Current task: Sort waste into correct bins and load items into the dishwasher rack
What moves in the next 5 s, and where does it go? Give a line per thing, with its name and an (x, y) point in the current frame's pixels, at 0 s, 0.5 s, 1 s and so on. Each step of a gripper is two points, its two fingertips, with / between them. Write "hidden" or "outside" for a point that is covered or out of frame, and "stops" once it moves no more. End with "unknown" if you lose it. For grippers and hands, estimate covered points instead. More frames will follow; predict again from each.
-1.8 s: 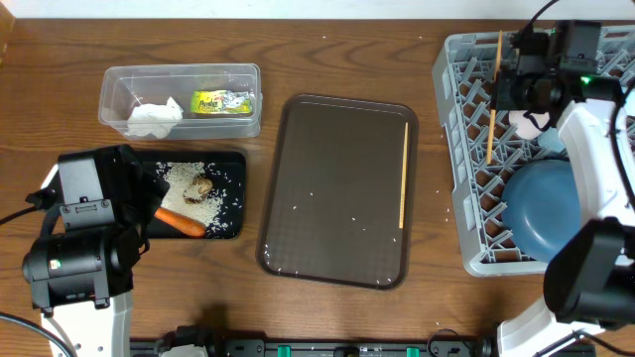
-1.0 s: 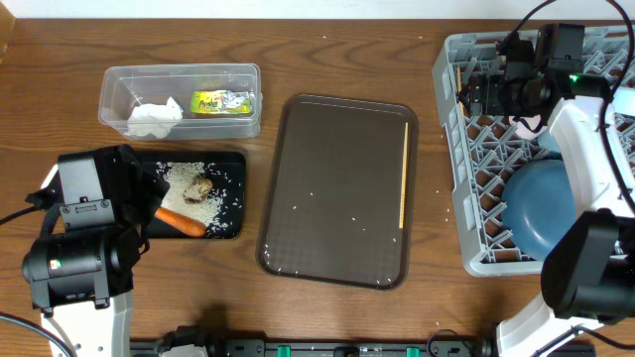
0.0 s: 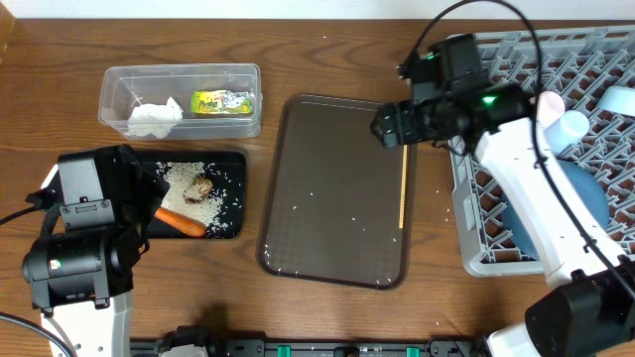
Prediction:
wooden chopstick: (404, 176) (404, 176) (404, 176) (404, 176) (404, 176) (394, 175) (390, 172) (386, 170) (443, 113) (502, 90) (491, 95)
right gripper: (374, 130)/(407, 133) (353, 152)/(409, 153) (355, 170)/(417, 169) (360, 173)/(423, 173) (359, 173)/(421, 175) (390, 173)/(397, 173) (386, 168)/(393, 168) (382, 164)/(389, 164) (440, 119)/(447, 119) (497, 104)/(503, 105) (487, 104)/(493, 105)

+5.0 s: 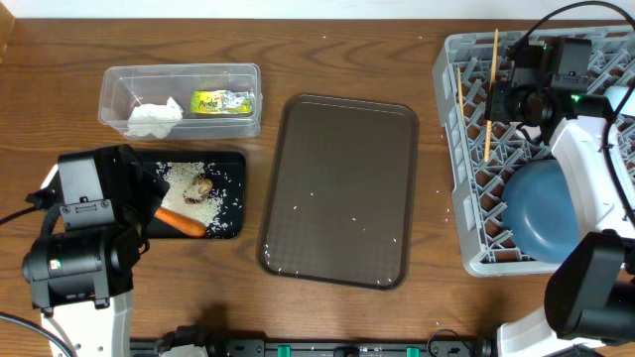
wooden chopstick: (491, 95) (469, 131) stops
right gripper: (487, 104)/(493, 105) (475, 101)/(490, 105) (452, 101)/(470, 107) (446, 164)/(464, 169) (431, 209)/(450, 200) (428, 218)/(448, 205) (426, 202)/(450, 195) (430, 200)/(465, 193) (435, 202)/(483, 194) (444, 204)/(500, 195) (457, 205)/(517, 197)

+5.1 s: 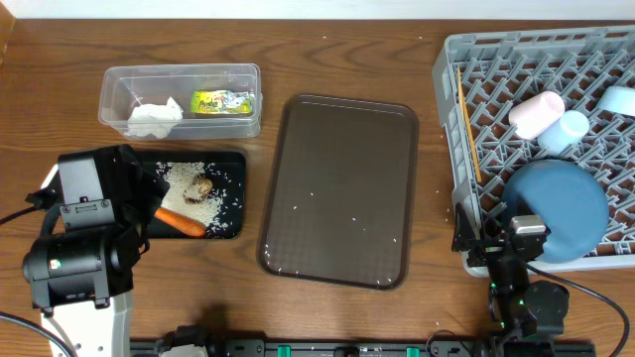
left gripper: (127, 149)/(167, 186) (127, 149)/(167, 186) (127, 150)/(167, 188) (129, 151)/(169, 191) (145, 169)/(190, 204) (155, 197)/(206, 208) (158, 205)/(211, 203) (159, 204)/(213, 196) stops

